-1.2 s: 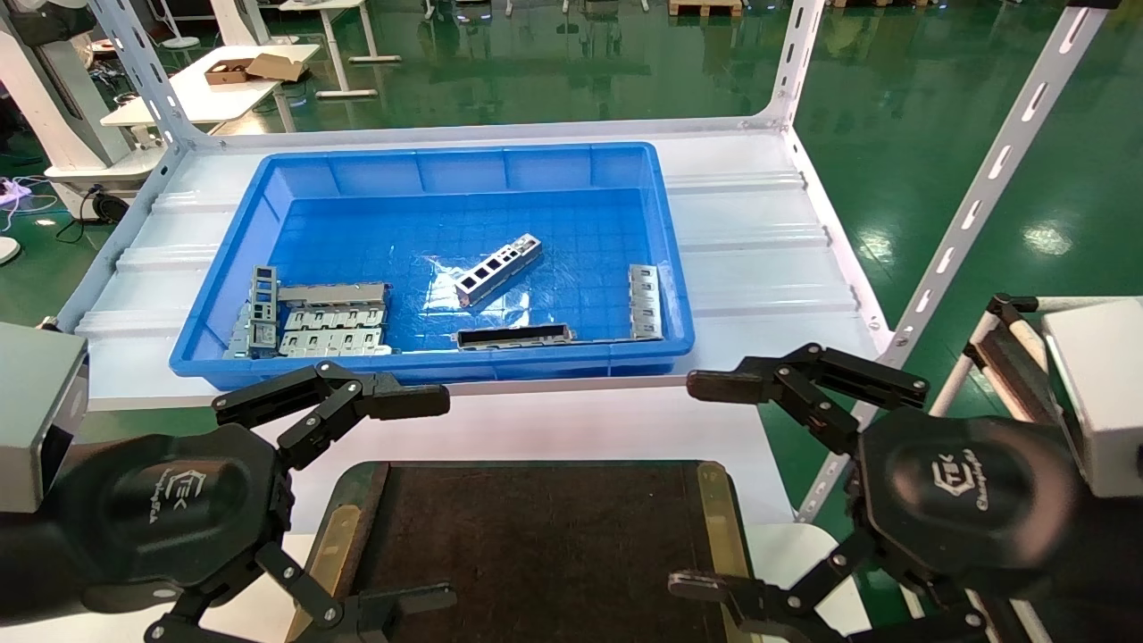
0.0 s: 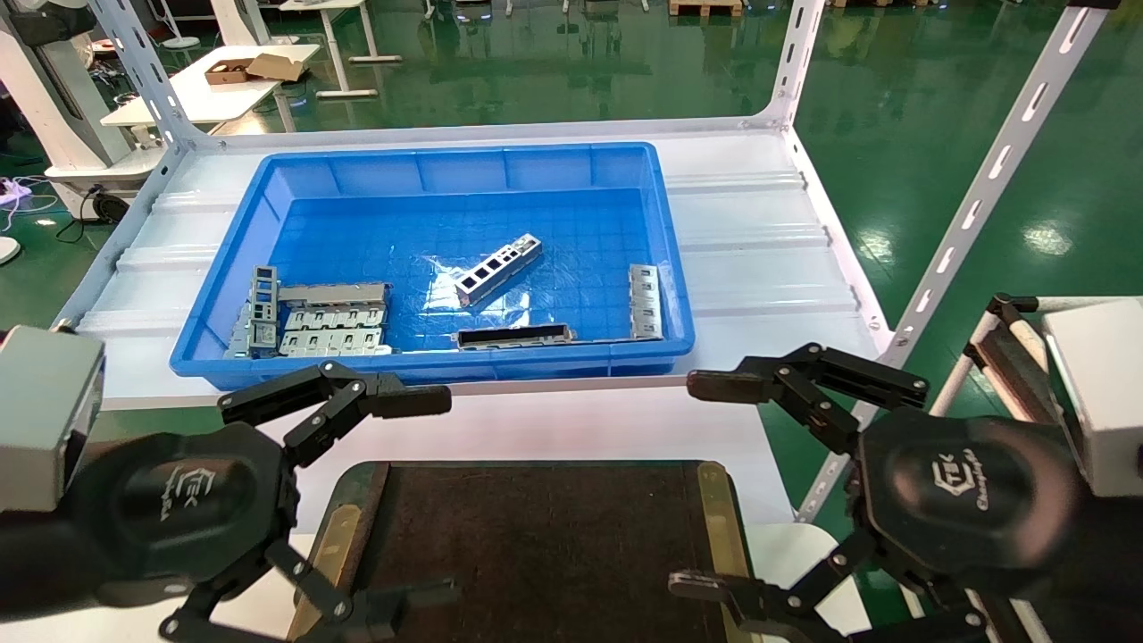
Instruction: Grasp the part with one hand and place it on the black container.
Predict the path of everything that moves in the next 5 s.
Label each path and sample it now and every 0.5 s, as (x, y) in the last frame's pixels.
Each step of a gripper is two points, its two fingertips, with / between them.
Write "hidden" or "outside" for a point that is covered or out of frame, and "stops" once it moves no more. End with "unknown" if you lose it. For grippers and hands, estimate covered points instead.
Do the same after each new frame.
silver metal part with square holes: (498, 270) (498, 270) (498, 270) (498, 270) (498, 270) (498, 270) (498, 270) (498, 248) (557, 242) (610, 279) (637, 472)
robot's left gripper: (435, 556)/(429, 408) (492, 413)/(463, 319) (516, 282)/(471, 231) (515, 258)/(465, 221) (505, 269)/(456, 234) (504, 275)/(457, 243) (502, 277)/(469, 255) (499, 254)/(485, 245) (552, 215)/(541, 207) (596, 263)/(588, 252) (619, 492)/(614, 473)
robot's right gripper: (687, 583)/(687, 381) (687, 583)/(687, 381) (687, 583)/(687, 381) (687, 583)/(687, 381) (687, 583)/(687, 381) (679, 572)/(681, 387) (660, 534)/(663, 411) (648, 491)/(650, 446) (647, 473)/(648, 462) stops

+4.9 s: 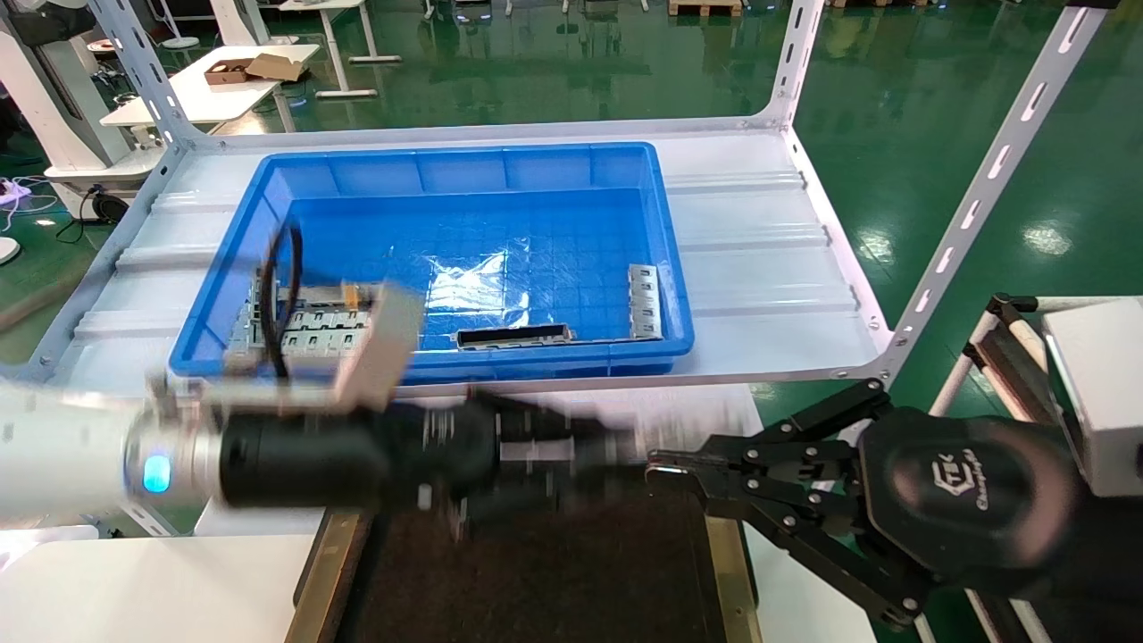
silver metal part with square holes: (638, 446) (634, 575) (606, 561) (588, 538) (577, 524) (564, 535) (556, 544) (566, 552) stops
robot's left gripper: (617, 438)/(612, 420) (614, 581)/(605, 565) (599, 583)/(587, 575) (595, 542)/(583, 541) (577, 530)/(566, 532) (560, 541)/(550, 543) (556, 548)/(545, 551) (568, 543)/(552, 546) (587, 537)/(553, 531) (550, 602)/(508, 562) outside/(452, 579)
robot's right gripper: (647, 472)/(648, 463) (647, 472)/(648, 463) (647, 472)/(648, 463) (647, 472)/(648, 463) (647, 472)/(648, 463) (647, 472)/(648, 463) (647, 473)/(648, 463) (648, 482)/(649, 453) (655, 520)/(658, 422) (675, 565)/(677, 391) (686, 582)/(686, 382)

